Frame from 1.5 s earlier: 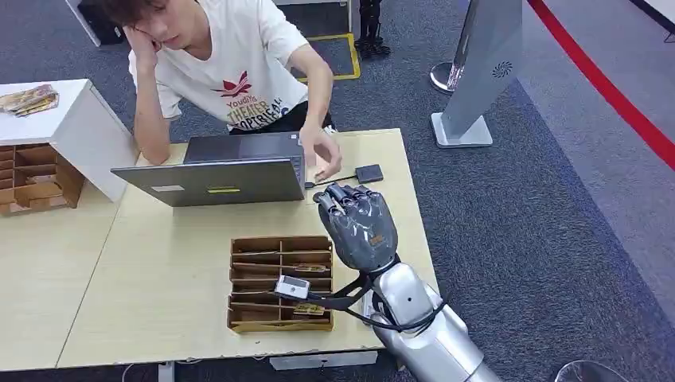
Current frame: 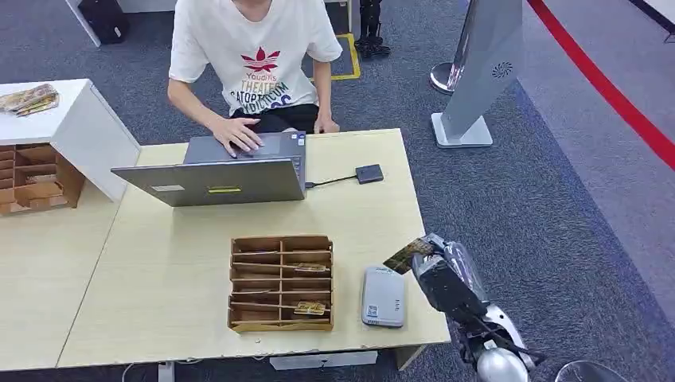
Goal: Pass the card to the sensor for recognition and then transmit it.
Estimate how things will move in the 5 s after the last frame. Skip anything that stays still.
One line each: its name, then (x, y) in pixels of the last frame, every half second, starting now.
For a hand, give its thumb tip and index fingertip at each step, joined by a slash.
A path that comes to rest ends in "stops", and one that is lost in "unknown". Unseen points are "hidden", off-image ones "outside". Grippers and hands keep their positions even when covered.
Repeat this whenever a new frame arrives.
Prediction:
yellow printed card: (407, 256) (392, 270) (380, 274) (377, 274) (377, 276) (377, 274) (379, 269) stops
robot hand: (418, 256)/(424, 244) (401, 267)/(402, 254) (389, 271)/(385, 256) (385, 273)/(380, 256) (384, 275)/(378, 259) (385, 273)/(378, 257) (386, 268)/(380, 251) stops
human hand on the left: (258, 120)/(264, 145) (258, 119)/(261, 143) (257, 119)/(258, 144) (257, 121)/(256, 147) (249, 129)/(241, 153) (243, 136)/(227, 158) (249, 133)/(237, 154) (261, 126)/(256, 146) (264, 123)/(263, 144) (228, 125)/(227, 140) (190, 140)/(186, 151)

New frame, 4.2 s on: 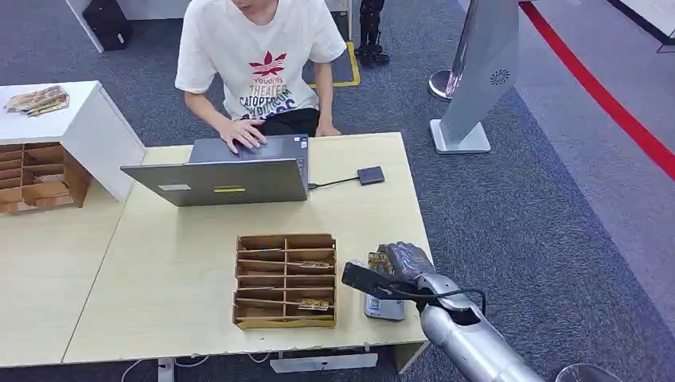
human hand on the left: (264, 122)/(266, 141) (205, 127)/(201, 138) (180, 149)/(175, 160) (155, 172)/(149, 181) (135, 190)/(129, 198) stops
human hand on the right: (319, 135)/(327, 136) (320, 135)/(329, 136) (297, 131)/(306, 139) (274, 127)/(283, 142) (256, 124)/(265, 144) (257, 124)/(266, 142) (258, 125)/(267, 139) (259, 125)/(268, 140) (260, 125)/(269, 140) (255, 128)/(265, 144) (248, 130)/(261, 146)

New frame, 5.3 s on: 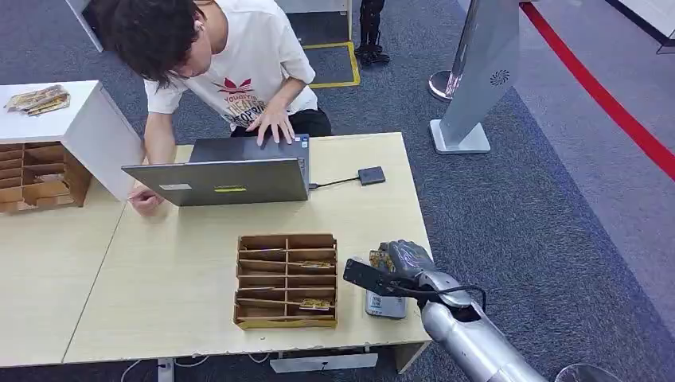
yellow printed card: (382, 265) (387, 254) (397, 236) (383, 223) (342, 196) (302, 177) (289, 170) (295, 151) (303, 129) (314, 114) (332, 126)
robot hand: (388, 265)/(381, 247) (393, 253)/(390, 238) (402, 235)/(404, 222) (390, 222)/(392, 208) (351, 194)/(354, 178) (312, 174)/(316, 153) (298, 167)/(300, 145) (284, 162)/(289, 132) (269, 158)/(278, 116) (256, 154)/(268, 105) (252, 156)/(263, 107)
human hand on the right: (247, 130)/(259, 145) (248, 129)/(260, 144) (249, 127)/(262, 143) (250, 127)/(262, 143) (249, 126)/(260, 142) (253, 126)/(264, 141) (259, 120)/(275, 130) (274, 116)/(289, 125) (291, 113)/(304, 123) (309, 113)/(319, 122) (325, 124)/(335, 130)

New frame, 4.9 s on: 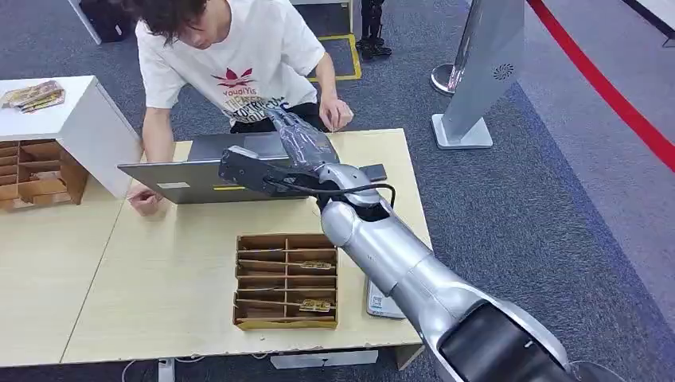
yellow printed card: (331, 125) (333, 134) (341, 148) (346, 147) (345, 148) (345, 149) (347, 148) (345, 148) (343, 146) hidden hidden
robot hand: (253, 156)/(264, 107) (250, 156)/(259, 108) (268, 219)/(278, 168) (323, 254)/(321, 244) (313, 273)/(314, 238) (306, 287)/(307, 239) (306, 283)/(303, 256) (312, 273)/(311, 242) (312, 271)/(310, 250) (312, 271)/(310, 255) (307, 273)/(305, 257)
human hand on the left: (134, 190)/(129, 198) (134, 190)/(128, 198) (136, 190)/(130, 199) (135, 191)/(129, 199) (153, 170)/(138, 176) (169, 152)/(150, 156) (181, 144)/(171, 151) (186, 145)/(177, 153) outside outside outside
human hand on the right: (325, 123)/(334, 130) (327, 127)/(335, 132) (335, 139)/(346, 145) (341, 146)/(349, 149) (340, 144)/(349, 148) (339, 143)/(350, 148) (341, 147)/(352, 150) (338, 146)/(349, 148) (338, 145)/(347, 146) (292, 133)/(300, 136) outside

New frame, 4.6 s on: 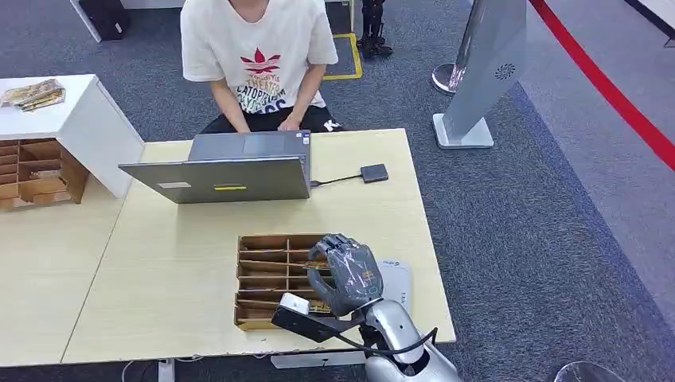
yellow printed card: (315, 266) (315, 266) (315, 266) (315, 266) hidden hidden hidden hidden hidden hidden (324, 250)
robot hand: (312, 271)/(310, 256) (306, 273)/(304, 257) (300, 275)/(298, 257) (298, 281)/(296, 266) (300, 284)/(298, 271) (303, 282)/(302, 271) (306, 279)/(307, 271) (309, 277)/(312, 270) (311, 276)/(314, 269) (311, 277)/(313, 241) (314, 272)/(317, 211)

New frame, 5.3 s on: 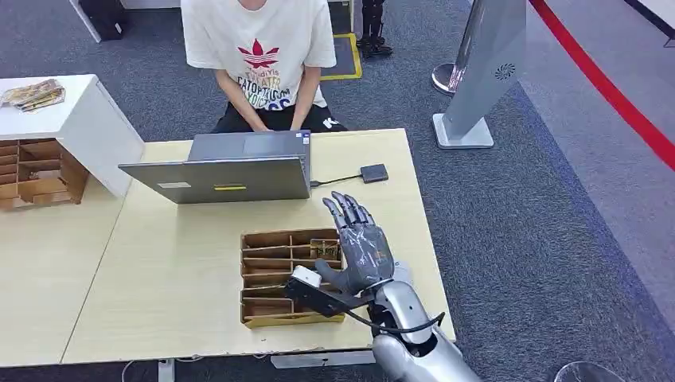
yellow printed card: (324, 250) (324, 250) (324, 250) (324, 250) (324, 250) (324, 250) (324, 250) (324, 250) (324, 250) (324, 250) (329, 267)
robot hand: (319, 263)/(324, 199) (316, 275)/(316, 233) (319, 294)/(316, 260) (319, 308)/(315, 281) (319, 311)/(313, 288) (319, 310)/(314, 288) (320, 310)/(315, 289) (321, 310)/(316, 289) (321, 311)/(317, 290) (322, 312)/(317, 297) (320, 308)/(319, 300)

